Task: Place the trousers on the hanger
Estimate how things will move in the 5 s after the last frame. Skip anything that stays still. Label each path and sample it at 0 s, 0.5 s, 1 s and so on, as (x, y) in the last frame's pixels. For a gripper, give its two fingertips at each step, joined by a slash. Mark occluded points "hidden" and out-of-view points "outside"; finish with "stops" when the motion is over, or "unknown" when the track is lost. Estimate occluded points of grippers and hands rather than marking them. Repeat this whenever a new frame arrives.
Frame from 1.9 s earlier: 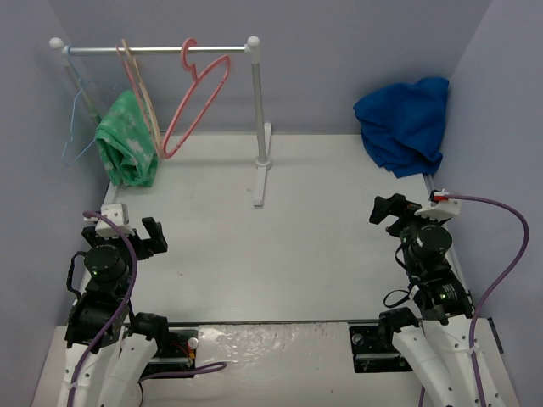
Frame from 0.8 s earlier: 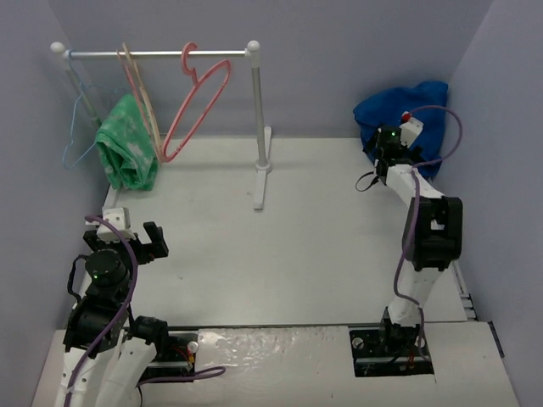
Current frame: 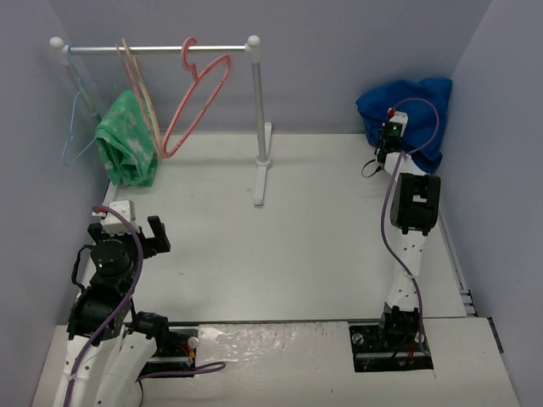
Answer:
blue trousers: (406, 125) (366, 112) (302, 180) (291, 200) (291, 201) (291, 201) (291, 202) (273, 219) (261, 231) (256, 235) (256, 235)
robot's left gripper: (125, 229)/(163, 224) (127, 228)/(165, 224) (144, 222)/(180, 221) (174, 224)/(205, 225) (219, 248)/(248, 246) (229, 245)/(249, 240) (225, 242)/(227, 242) (164, 209)/(167, 209) (132, 196)/(164, 195) (158, 239)/(190, 232) (190, 262)/(218, 255)
robot's right gripper: (384, 152)/(388, 152) (366, 100)/(373, 101) (302, 168)/(333, 168) (323, 188)/(354, 194) (318, 203)/(346, 210) (322, 200)/(349, 208) (331, 205)/(358, 215) (355, 192)/(380, 206) (353, 158)/(382, 168) (345, 178)/(374, 186) (360, 188)/(386, 200)

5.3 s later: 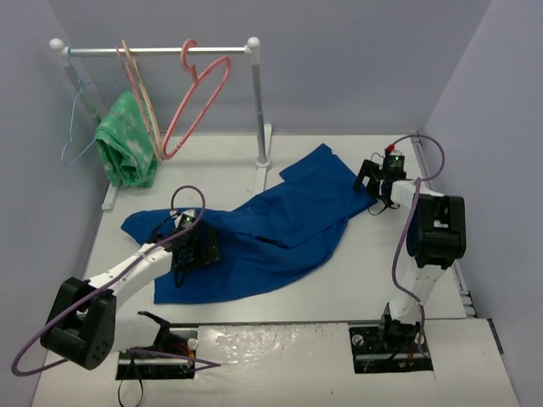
blue trousers: (256, 235) (259, 231) (263, 225) stops
robot's left gripper: (192, 266)/(218, 258) (186, 275)/(213, 267) (182, 259)/(210, 252) (184, 263)/(212, 257) (188, 259)/(216, 255) (186, 226)/(215, 226) (170, 224)/(200, 223) stops
robot's right gripper: (355, 186)/(380, 196) (363, 172)/(365, 173) (331, 109)/(339, 107) (349, 173)/(374, 175) (353, 184)/(371, 191) (362, 181)/(364, 182) (339, 163)/(342, 162) (320, 194)/(345, 187) (361, 222)/(386, 233) (366, 213)/(387, 230) (370, 193)/(389, 211)

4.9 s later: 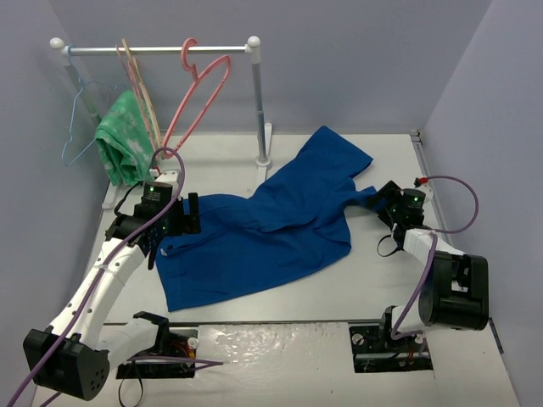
blue trousers: (264, 229) (264, 229) (265, 227) (269, 225) (282, 224) (285, 225) (287, 225) (288, 225) (288, 227) (286, 233) (286, 235)
robot's right gripper: (369, 199)/(389, 216) (366, 186)/(384, 202) (363, 166)/(375, 176) (384, 151)/(386, 152) (421, 151)/(440, 161) (358, 146)/(381, 150) (350, 157)/(375, 158) (347, 156)/(360, 157) (339, 136)/(341, 135) (273, 224)/(284, 211) (293, 189)/(313, 182)

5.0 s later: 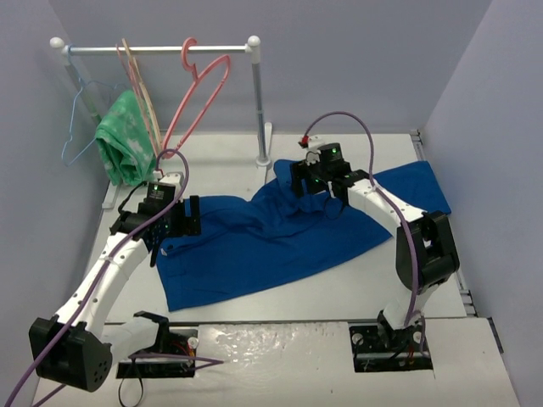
blue trousers: (286, 235) (286, 235) (286, 235) (286, 235) (286, 235) (286, 235) (286, 235) (288, 234) (298, 221) stops
robot's right gripper: (291, 190)/(310, 182) (284, 192)/(300, 186) (294, 185)/(313, 181) (296, 191)/(312, 190) (287, 187)/(301, 185) (289, 187)/(305, 185) (289, 188)/(298, 187) (306, 176)/(308, 175) (402, 97)/(426, 98) (346, 160)/(376, 160) (325, 205)/(351, 216)

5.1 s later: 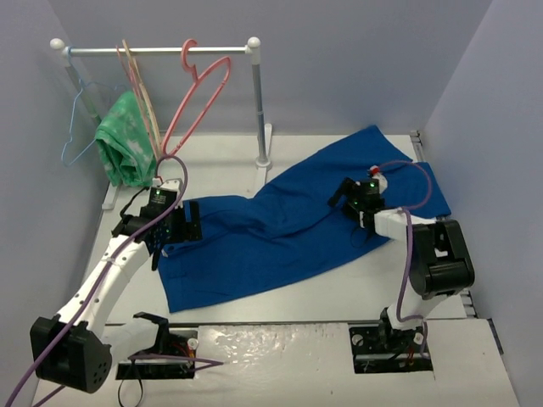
blue trousers: (297, 223) (303, 225) (302, 226) (301, 230) (300, 233) stops
robot's left gripper: (170, 236)/(199, 233) (170, 237)/(199, 232) (180, 244)/(207, 238) (155, 224)/(186, 217) (163, 225)/(194, 220) (192, 232)/(221, 230) (197, 257)/(224, 254) (199, 258)/(225, 253) (200, 259)/(226, 252) (193, 236)/(220, 229) (188, 210)/(215, 207)
robot's right gripper: (330, 202)/(354, 217) (357, 216)/(380, 236) (263, 249)/(291, 238) (233, 286)/(254, 263) (246, 324)/(263, 297) (265, 195)/(293, 183) (269, 183)/(295, 176) (298, 183)/(304, 182) (295, 156)/(299, 156) (305, 155)/(328, 157) (328, 208)/(352, 213)

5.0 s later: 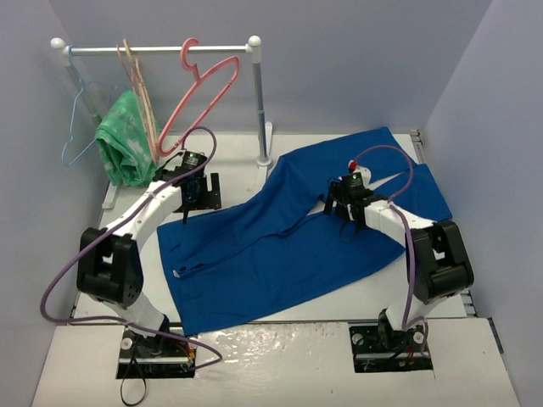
blue trousers: (297, 232) (297, 232) (298, 233) (296, 232) (290, 228) stops
robot's left gripper: (188, 211)/(216, 208) (202, 221)/(227, 222) (213, 231)/(235, 233) (214, 221)/(217, 221) (181, 200)/(187, 199) (217, 213)/(236, 214) (231, 245)/(248, 248) (234, 249)/(249, 251) (236, 264)/(251, 266) (227, 247)/(243, 248) (211, 227)/(227, 226)
robot's right gripper: (329, 210)/(352, 215) (331, 216)/(355, 222) (328, 223)/(351, 229) (328, 223)/(351, 228) (329, 227)/(353, 234) (322, 184)/(344, 189) (311, 172)/(332, 173) (345, 165)/(365, 170) (355, 166)/(376, 171) (298, 173)/(321, 171) (291, 205)/(313, 202)

